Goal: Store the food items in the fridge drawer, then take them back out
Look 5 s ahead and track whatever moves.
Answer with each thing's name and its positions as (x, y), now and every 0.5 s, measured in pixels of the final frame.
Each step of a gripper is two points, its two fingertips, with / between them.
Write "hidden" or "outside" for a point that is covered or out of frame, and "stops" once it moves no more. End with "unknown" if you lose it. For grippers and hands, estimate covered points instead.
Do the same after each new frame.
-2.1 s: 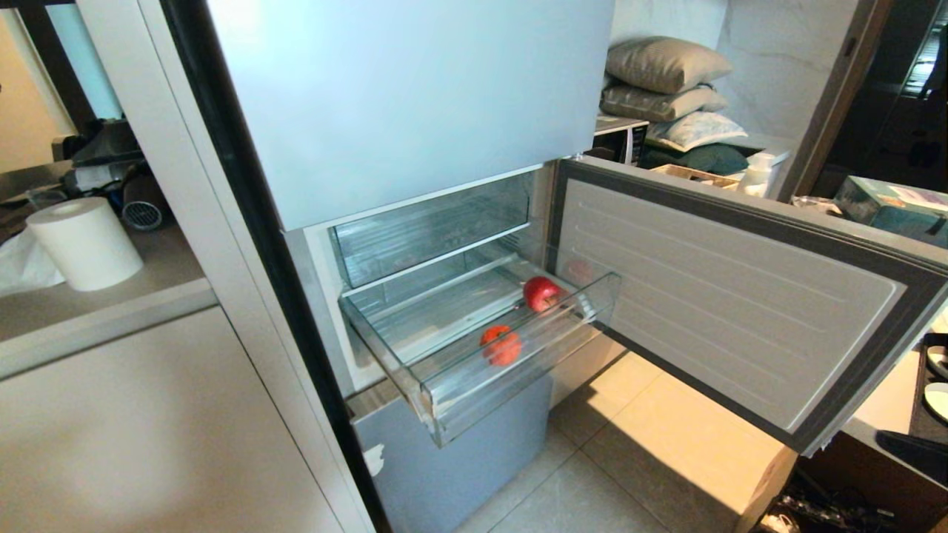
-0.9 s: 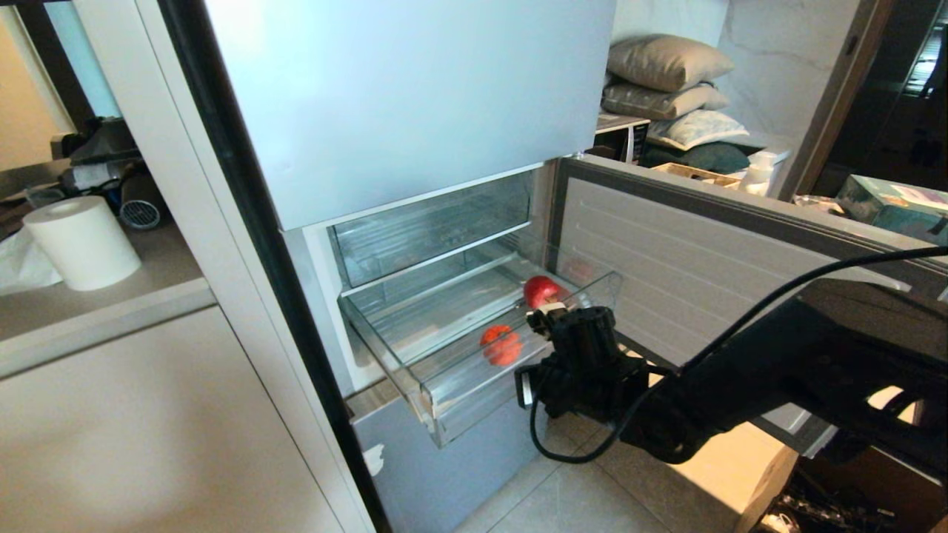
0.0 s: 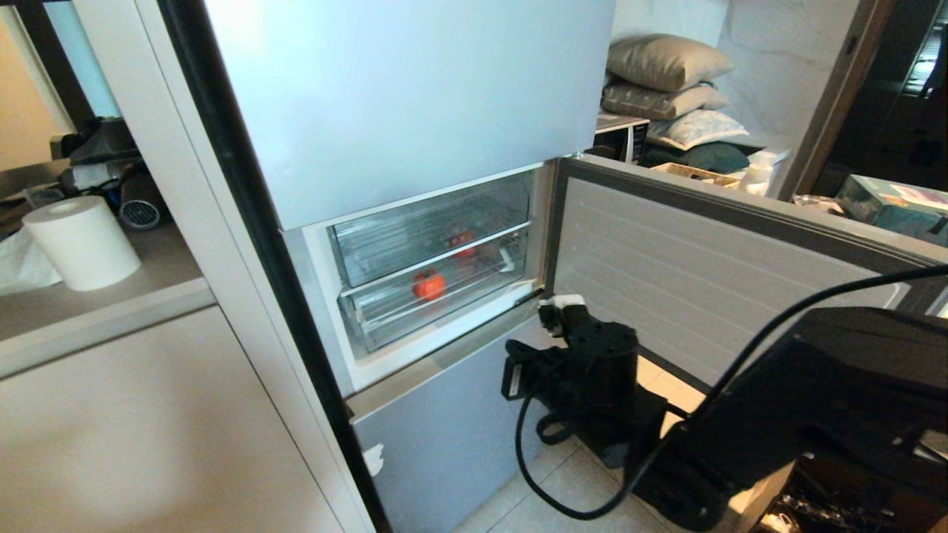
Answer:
silver fridge door: (736, 284) (736, 284) (736, 284) (736, 284) (736, 284) (736, 288) (735, 295) (729, 304) (698, 321) (666, 336) (612, 335)
robot's right gripper: (504, 335)/(505, 335) (620, 306)/(622, 306) outside outside outside outside outside outside outside outside (733, 288)/(734, 289)

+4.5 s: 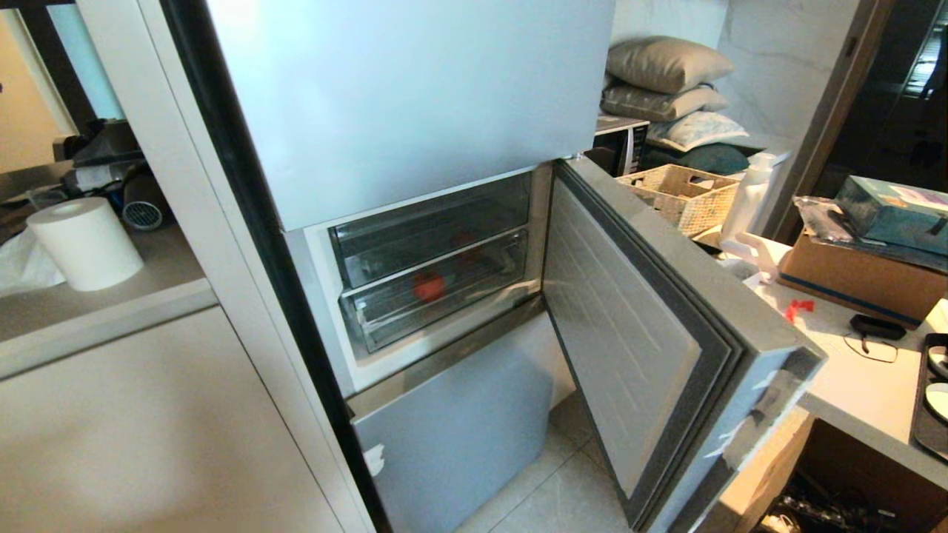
silver fridge door: (670, 336) (615, 335) (561, 335) (472, 305) (461, 298) (444, 287) (436, 277) stops
robot's right gripper: outside (744, 287)/(745, 288) (610, 288)/(611, 288) (490, 259)/(491, 259) (463, 264)/(464, 264) (445, 233)/(446, 233) (449, 228)/(450, 229) (532, 218)/(533, 218) (871, 418)/(873, 417) (632, 378)/(633, 377) outside

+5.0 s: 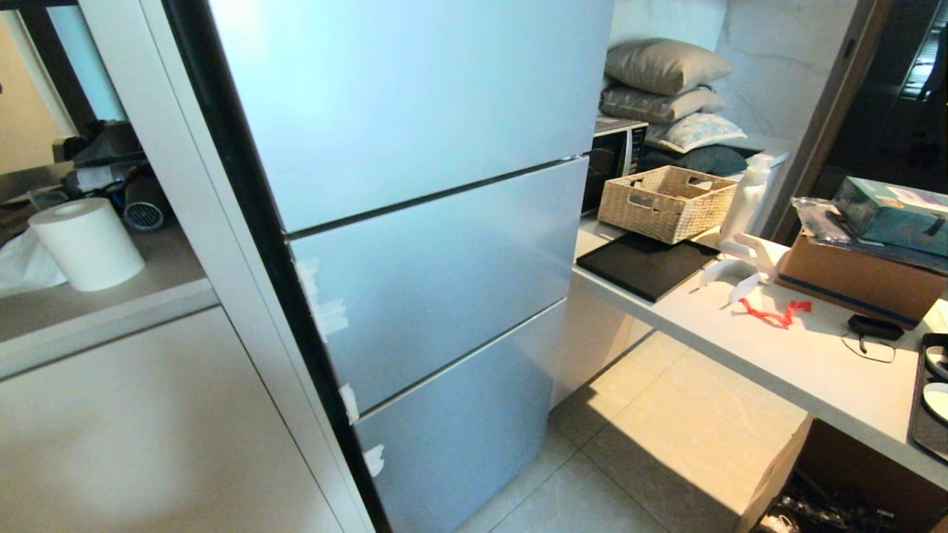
robot's left gripper: outside outside outside (0, 457)/(2, 457) (193, 329)/(194, 326) (236, 273)/(237, 271) (260, 271)/(260, 269) (283, 278)/(284, 276) (293, 280)/(293, 278) (314, 290)/(314, 288) (313, 306)/(314, 304)

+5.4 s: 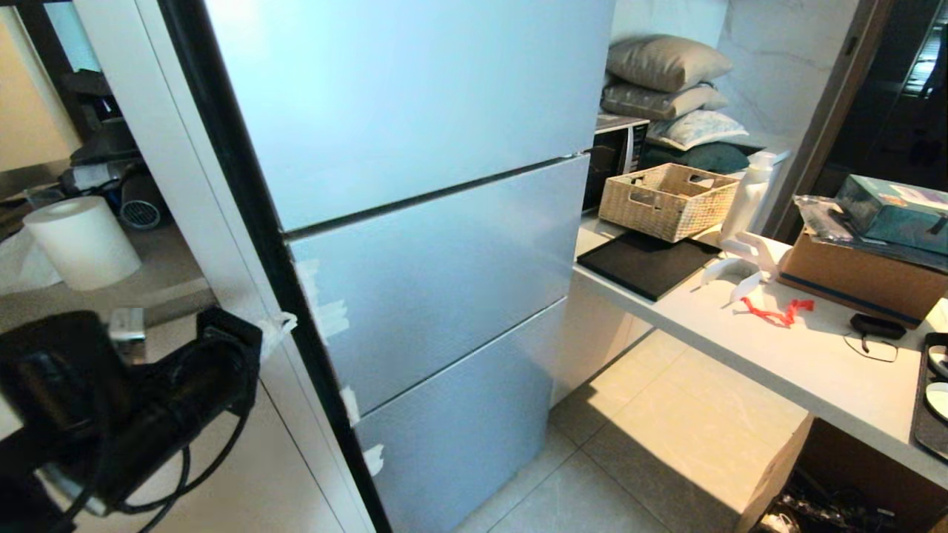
robot's left gripper: (275, 305)/(276, 303) (198, 288)/(198, 286) (244, 253)/(244, 250) (252, 258)/(253, 256) (270, 277)/(270, 275) (295, 279)/(295, 276) (290, 278)/(290, 276) (272, 267)/(272, 265) (288, 262)/(289, 260) (301, 265)/(301, 263) (311, 278)/(311, 275)

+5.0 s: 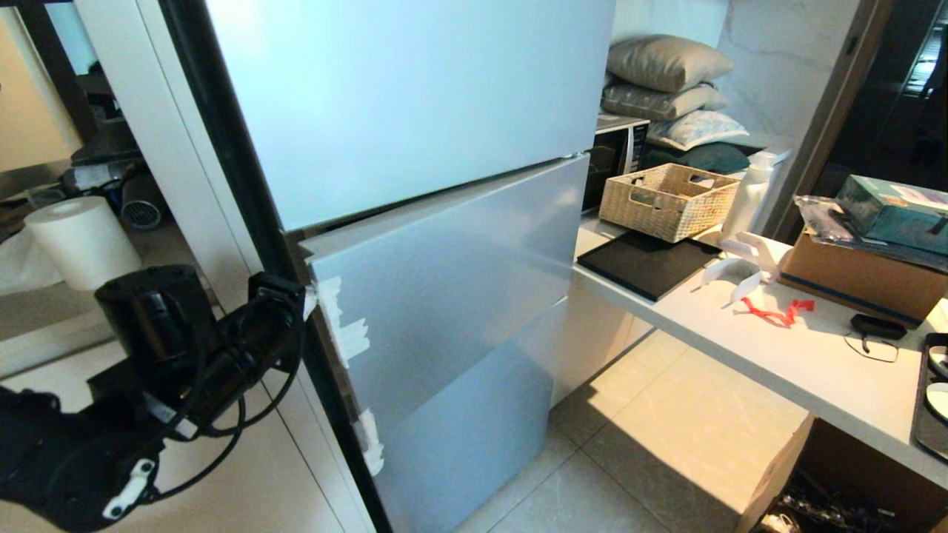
silver fridge door: (443, 286) (458, 298) (525, 330) (656, 330) (723, 310) (737, 284) (737, 284) (746, 289) (794, 307) (842, 324) (922, 359)
clear plastic fridge drawer: hidden (436, 290) (436, 290) (436, 290) (436, 290) (436, 290) (436, 290) (448, 290) (509, 290) (569, 290) (681, 307)
orange-red fruit: hidden hidden (428, 286) (428, 286) (428, 286) (428, 286) (428, 286) (439, 286) (496, 286) (552, 286) (651, 301)
red apple: hidden hidden (464, 246) (464, 246) (464, 246) (464, 246) (464, 246) (475, 246) (534, 249) (592, 252) (702, 271)
robot's left gripper: (311, 278)/(311, 275) (328, 311)/(329, 309) (333, 321)/(333, 319) (262, 287)/(263, 286) (34, 413)/(37, 413) outside outside stops

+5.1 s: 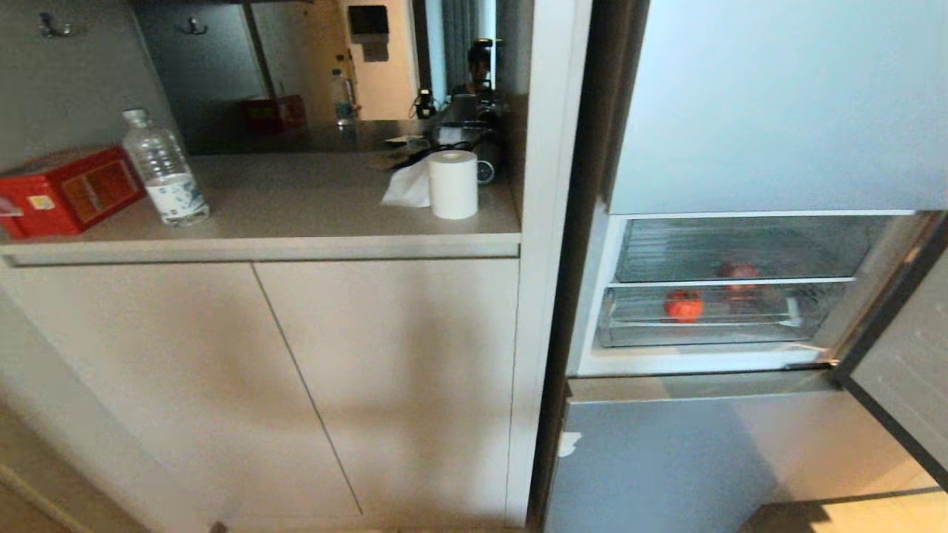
silver fridge door: (947, 370) (947, 405) (947, 397) (947, 388) (947, 380) stops
clear plastic fridge drawer: (717, 314) (777, 328) (789, 315) (794, 305) (796, 299) stops
orange-red fruit: (683, 306) (737, 318) (748, 306) (753, 297) (756, 292) (757, 290) (757, 290) (757, 290) (757, 290) (757, 290) hidden
red apple: (738, 278) (800, 292) (812, 281) (817, 272) (821, 267) stops
robot's right gripper: outside outside outside outside outside outside (779, 339)/(835, 341) (675, 303)/(734, 306) (664, 289)/(725, 294) (660, 282)/(720, 287) (650, 276)/(710, 280)

